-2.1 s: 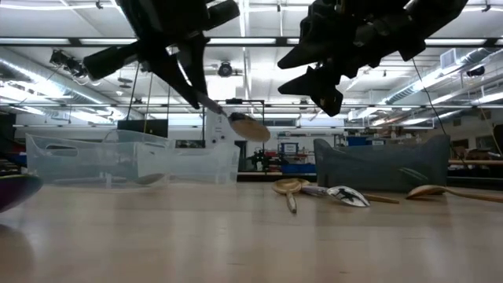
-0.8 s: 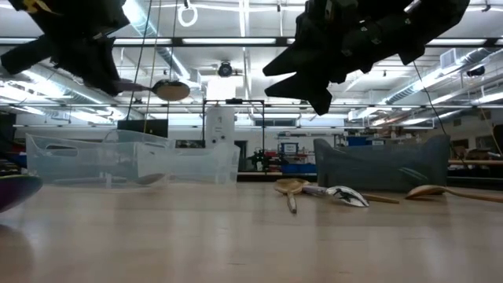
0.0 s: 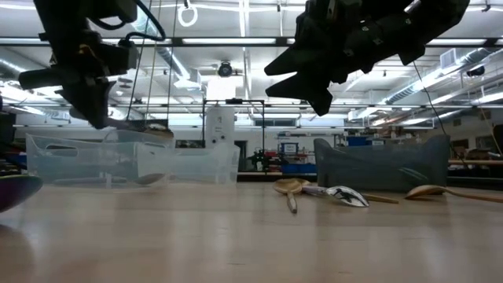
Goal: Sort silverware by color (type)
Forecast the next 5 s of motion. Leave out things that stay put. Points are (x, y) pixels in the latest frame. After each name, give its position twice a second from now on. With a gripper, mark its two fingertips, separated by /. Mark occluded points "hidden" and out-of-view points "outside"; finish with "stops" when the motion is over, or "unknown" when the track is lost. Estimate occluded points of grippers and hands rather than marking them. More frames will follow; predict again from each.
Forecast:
wooden spoon with grey handle: (126, 126) (126, 144) (123, 157) (120, 171) stops
long thin wooden spoon: (456, 194) (456, 194) (456, 194) (456, 194) (456, 194) (456, 194) (455, 194) (454, 195) (451, 191) (430, 159) (373, 79)
robot's left gripper: (104, 126)/(102, 128) (103, 139)/(98, 141) (111, 140)/(98, 146) (145, 117)/(139, 120) (174, 122)/(169, 125) (201, 111)/(196, 112) (215, 103)/(212, 103) (217, 101)/(214, 102) (214, 91)/(201, 83) (219, 87)/(210, 78) (248, 68)/(244, 58)
robot's right gripper: (266, 72)/(267, 93) (267, 70)/(267, 91) (270, 74)/(271, 96) (286, 115)/(292, 128) (315, 137)/(320, 149) (372, 137)/(376, 146) (431, 153)/(434, 158) (458, 208)/(460, 203) (457, 209)/(458, 208) (423, 172)/(423, 172) (343, 66)/(343, 66)

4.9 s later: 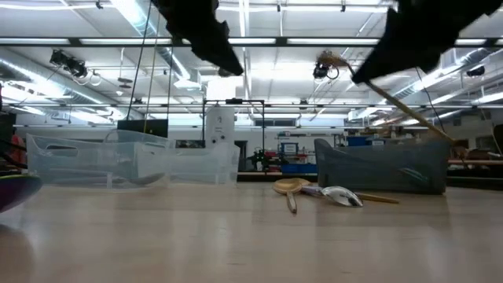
long thin wooden spoon: (384, 95) (331, 16) (301, 5) (284, 3) (270, 3) (250, 7) (224, 18) (214, 31) (230, 18) (239, 9) hidden
robot's left gripper: (240, 75)/(235, 66) (278, 32)/(278, 17) outside outside outside (256, 6)/(256, 4) (228, 42)/(229, 41) (195, 75)/(195, 74) (209, 72)/(209, 71) outside outside
robot's right gripper: (356, 87)/(357, 88) outside outside outside outside outside (274, 23)/(277, 39) (277, 52)/(281, 62) (278, 68)/(284, 75) outside/(268, 6) outside

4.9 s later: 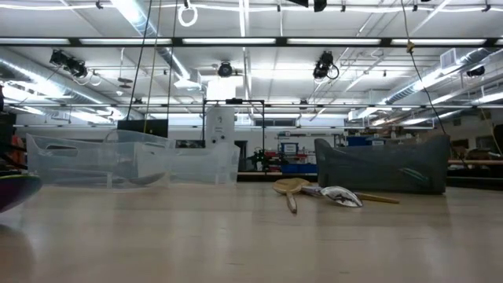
long thin wooden spoon: hidden hidden hidden hidden (262, 14) (260, 31) (258, 48) (257, 49) (254, 49) (248, 61) (230, 72)
robot's left gripper: outside outside outside (255, 5)/outside (229, 30)/(224, 31) (245, 34)/(236, 48) (266, 43)/(254, 60) (272, 52)/(259, 69) (268, 56)/(261, 65) (259, 72)/(257, 74) (239, 81)/(238, 83)
robot's right gripper: outside outside outside (262, 5)/(263, 6) (266, 28)/(267, 29) (270, 65)/(271, 66) (278, 77)/(279, 79) (278, 75)/(279, 77) (278, 71)/(279, 73) (272, 60)/(275, 72) (271, 42)/(275, 62)

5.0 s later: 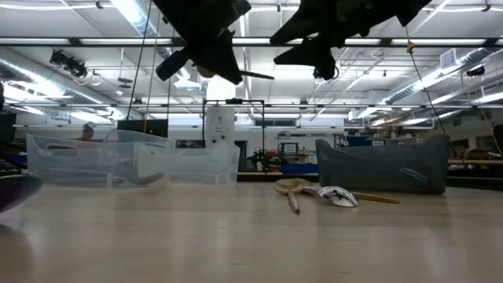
long thin wooden spoon: (230, 72) (217, 89) (202, 104) (198, 111) (193, 117) (189, 130) (184, 143) (182, 158) (181, 170) (182, 176) (182, 176)
robot's left gripper: (239, 81)/(238, 83) (224, 99)/(223, 100) (214, 114)/(213, 115) (207, 121)/(206, 121) (201, 126)/(200, 127) (204, 124)/(204, 124) (194, 152)/(193, 153) (182, 164)/(181, 165) (186, 163)/(181, 166) (193, 145)/(186, 148) (199, 119)/(192, 123)
robot's right gripper: (271, 42)/(275, 62) (271, 47)/(276, 63) (259, 70)/(265, 82) (262, 64)/(267, 79) (267, 60)/(271, 76) (267, 58)/(271, 75) (267, 57)/(271, 74) (267, 57)/(271, 74) (267, 57)/(271, 73) (267, 58)/(271, 75) (269, 62)/(273, 78)

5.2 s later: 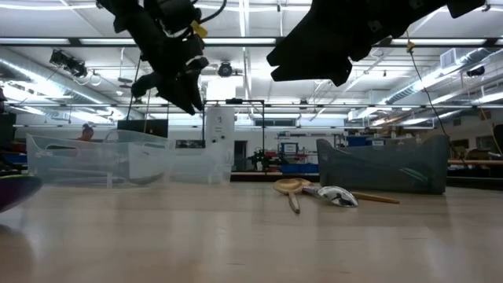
iridescent metal spoon: (13, 193) (13, 193) (13, 193) (13, 193) (13, 193) (13, 193) (32, 182) (51, 172) (94, 151) (154, 124) (214, 97)
robot's left gripper: (201, 110)/(193, 115) (190, 99)/(179, 101) (113, 91)/(89, 87) (21, 147)/outside outside outside outside (11, 187)/(6, 188) (43, 166)/(43, 167) (106, 140)/(106, 140) (184, 112)/(184, 113)
robot's right gripper: (269, 63)/(273, 79) (270, 69)/(274, 83) (261, 70)/(265, 81) (249, 61)/(253, 72) (246, 64)/(250, 74) (247, 62)/(250, 73) (248, 64)/(251, 75) (248, 63)/(251, 75) (249, 69)/(253, 81) (245, 62)/(250, 77) (256, 81)/(260, 103)

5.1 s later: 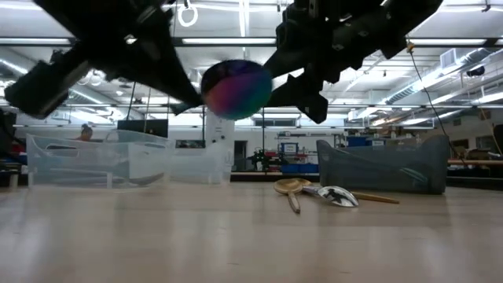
iridescent metal spoon: (226, 92) (263, 77) (299, 68) (310, 57) (308, 81) (309, 102) (334, 126) (352, 130) (368, 129) (382, 130) (392, 140)
robot's left gripper: (198, 105)/(198, 105) (232, 89)/(232, 89) (268, 69)/(268, 69) (279, 62)/(279, 62) (281, 70)/(281, 70) (283, 64)/(277, 77) (292, 69)/(281, 84) (268, 112)/(257, 126) (267, 107)/(255, 120) (257, 129)/(249, 138) (250, 136)/(243, 145)
robot's right gripper: (256, 80)/(260, 104) (254, 66)/(258, 98) (252, 56)/(257, 92) (246, 54)/(248, 81) (245, 68)/(245, 72) (249, 81)/(249, 82) (269, 109)/(269, 111) (299, 121)/(299, 121) (317, 120)/(317, 120) (334, 134)/(334, 135) (348, 147)/(348, 147)

